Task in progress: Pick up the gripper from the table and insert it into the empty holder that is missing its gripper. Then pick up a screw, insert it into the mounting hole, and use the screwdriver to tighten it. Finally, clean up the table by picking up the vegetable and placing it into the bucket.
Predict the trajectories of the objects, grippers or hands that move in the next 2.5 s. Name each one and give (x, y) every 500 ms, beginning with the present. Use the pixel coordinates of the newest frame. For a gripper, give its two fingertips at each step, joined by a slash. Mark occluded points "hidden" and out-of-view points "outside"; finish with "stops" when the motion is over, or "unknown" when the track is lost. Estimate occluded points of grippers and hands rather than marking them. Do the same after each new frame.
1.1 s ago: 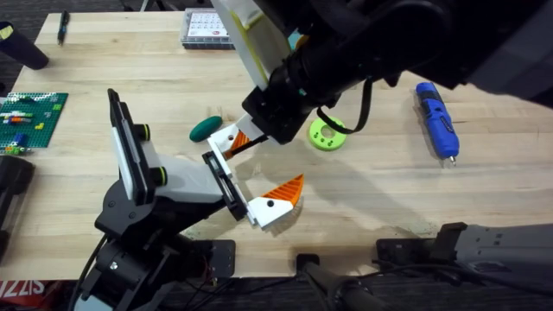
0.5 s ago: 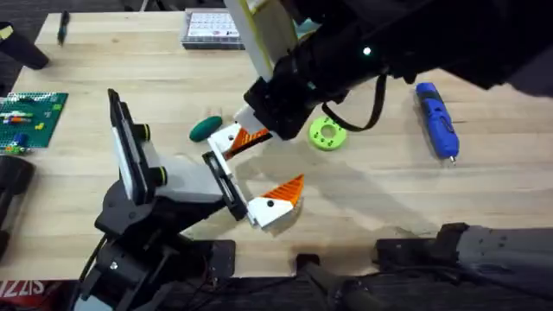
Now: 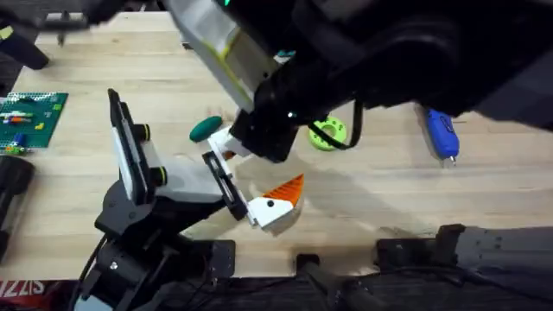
right gripper: (239, 126)/(243, 130) (237, 125)/(241, 129) (234, 124)/(237, 129) (228, 124)/(232, 129) (237, 109)/(219, 153) (294, 69)/(258, 115)

